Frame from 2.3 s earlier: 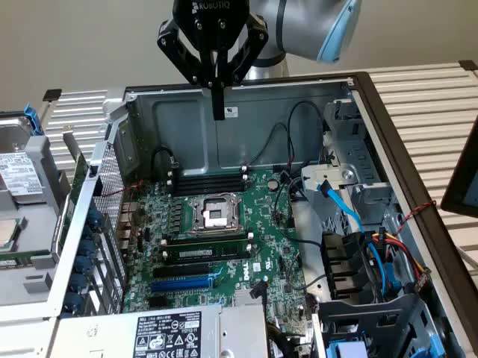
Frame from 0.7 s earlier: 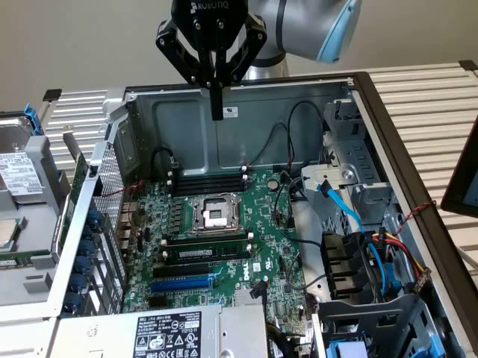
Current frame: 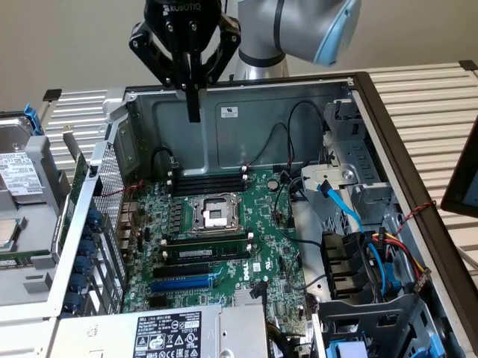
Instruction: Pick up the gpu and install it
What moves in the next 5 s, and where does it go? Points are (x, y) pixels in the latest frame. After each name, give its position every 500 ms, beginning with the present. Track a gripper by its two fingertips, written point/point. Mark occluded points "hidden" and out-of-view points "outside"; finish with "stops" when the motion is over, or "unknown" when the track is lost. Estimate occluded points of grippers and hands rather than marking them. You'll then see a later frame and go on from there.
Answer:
gripper: (206, 130)/(206, 130) (185, 132)/(184, 132) (164, 134)/(163, 134) (142, 137)/(142, 137) (121, 139)/(120, 139) (100, 141)/(99, 141) (78, 143)/(78, 143) (57, 145)/(57, 145) (36, 147)/(35, 147) (16, 149)/(15, 149) (11, 147)/(10, 147)

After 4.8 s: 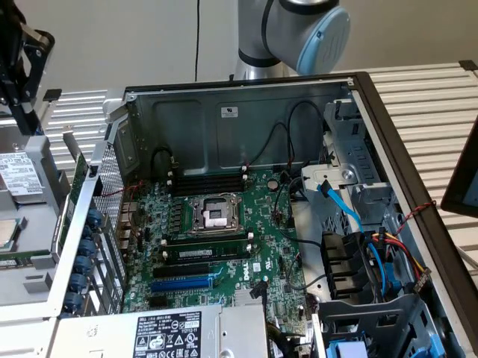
gripper: (11, 149)/(11, 149) (10, 146)/(10, 146) (5, 146)/(5, 146) (1, 147)/(0, 147) (2, 148)/(2, 148) (3, 150)/(3, 150) (3, 152)/(3, 152) outside outside outside (3, 165)/(3, 165)

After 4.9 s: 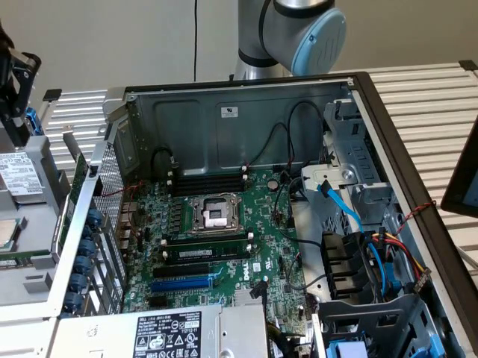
gripper: (2, 164)/(2, 164) (7, 166)/(6, 166) (18, 168)/(1, 170) (22, 173)/outside (23, 178)/(1, 181) (23, 186)/(2, 189) (24, 193)/(2, 195) (25, 195)/(4, 198) (29, 202)/(6, 205) (36, 207)/(8, 210) (39, 208)/(11, 212)

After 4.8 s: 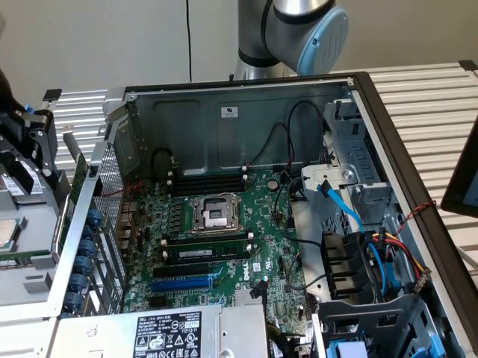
gripper: (38, 207)/(11, 211) (40, 211)/(12, 215) (42, 215)/(15, 219) (44, 220)/(17, 225) (47, 224)/(20, 229) (49, 229)/(23, 234) (54, 233)/(28, 237) (59, 232)/(32, 236) (61, 231)/(35, 236) (63, 236)/(38, 241) (67, 237)/(42, 242)

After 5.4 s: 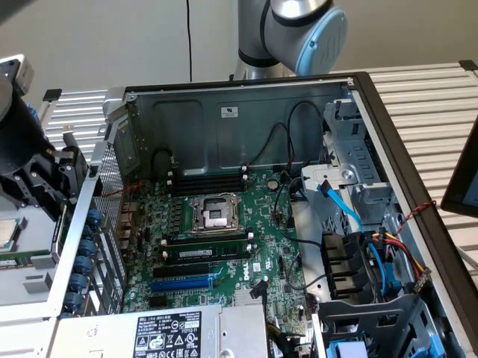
gripper: (69, 236)/(44, 241) (69, 238)/(43, 243) (69, 239)/(44, 243) (65, 241)/(51, 244) stops

